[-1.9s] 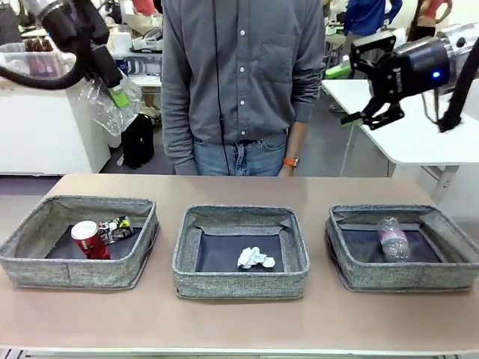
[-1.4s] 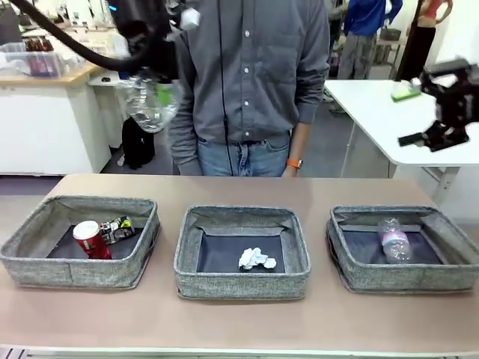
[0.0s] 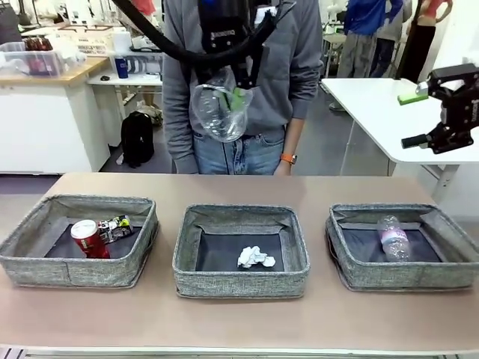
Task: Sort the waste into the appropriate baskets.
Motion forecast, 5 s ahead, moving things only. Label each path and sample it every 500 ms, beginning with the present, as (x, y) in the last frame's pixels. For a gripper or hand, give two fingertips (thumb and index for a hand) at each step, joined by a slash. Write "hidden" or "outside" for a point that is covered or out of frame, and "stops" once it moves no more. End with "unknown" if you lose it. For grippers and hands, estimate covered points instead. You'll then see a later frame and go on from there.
clear crushed plastic cup: (222, 107) (213, 116) (205, 126) (218, 86) (229, 55) (229, 56) (229, 56) (228, 56) (228, 56) (229, 56) (264, 92)
hand on the right: (272, 184)/(275, 197) (272, 184)/(275, 197) (272, 184)/(275, 197) (272, 184)/(275, 198) (272, 185)/(275, 198) (272, 179)/(276, 191) (274, 164)/(277, 173) (290, 150)/(292, 157) (312, 165)/(338, 182) (314, 169)/(346, 189) (316, 170)/(347, 189)
robot's left gripper: (238, 111)/(235, 111) (220, 140)/(216, 140) (222, 131)/(218, 131) (224, 82)/(220, 83) (242, 71)/(238, 72) (240, 71)/(236, 72) (240, 71)/(236, 72) (240, 71)/(236, 72) (240, 71)/(236, 72) (240, 71)/(236, 72) (275, 103)/(271, 104)
robot's right gripper: (402, 144)/(398, 102) (402, 144)/(398, 102) (402, 144)/(398, 102) (402, 144)/(398, 102) (402, 144)/(398, 102) (402, 144)/(398, 102) (402, 144)/(398, 102) (402, 144)/(398, 102) (402, 144)/(398, 102) (402, 144)/(398, 102) (427, 149)/(425, 108)

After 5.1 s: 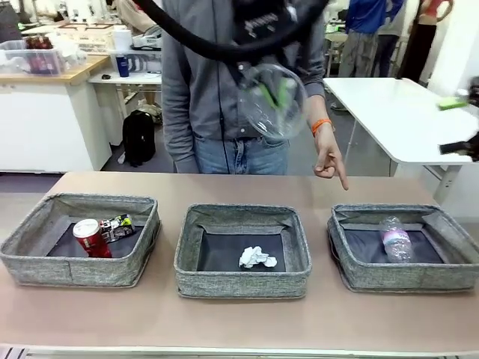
clear crushed plastic cup: (272, 101) (327, 170) (359, 188) (373, 229) (373, 223) (380, 238) (370, 239) (365, 239) stops
hand on the right: (316, 170)/(347, 189) (316, 171)/(347, 190) (318, 171)/(349, 190) (318, 171)/(348, 189) (318, 170)/(349, 189) (317, 169)/(347, 188) (312, 167)/(339, 184) (289, 170)/(302, 182) (269, 173)/(273, 185) (265, 178)/(269, 190) (263, 184)/(267, 197)
robot's left gripper: (287, 115)/(283, 116) (334, 165)/(330, 166) (374, 180)/(370, 181) (384, 223)/(380, 222) (397, 215)/(362, 213) (407, 214)/(361, 212) (405, 214)/(359, 212) (364, 197)/(316, 195) (266, 217)/(221, 195) (276, 152)/(227, 153) (242, 130)/(202, 149)
robot's right gripper: (443, 150)/(441, 108) outside outside outside outside outside outside outside outside (439, 169)/(439, 128) (405, 168)/(405, 124)

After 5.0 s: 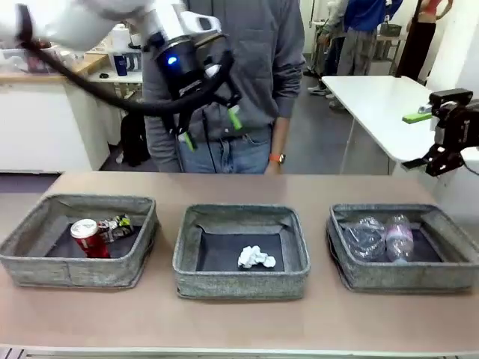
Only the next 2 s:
hand on the right: (263, 184)/(267, 197) (273, 186)/(277, 199) (281, 186)/(285, 200) stops
robot's left gripper: (242, 130)/(202, 149) (188, 120)/(168, 162) (171, 107)/(168, 154) stops
robot's right gripper: (405, 168)/(405, 124) (359, 149)/(358, 100) (310, 154)/(302, 107) stops

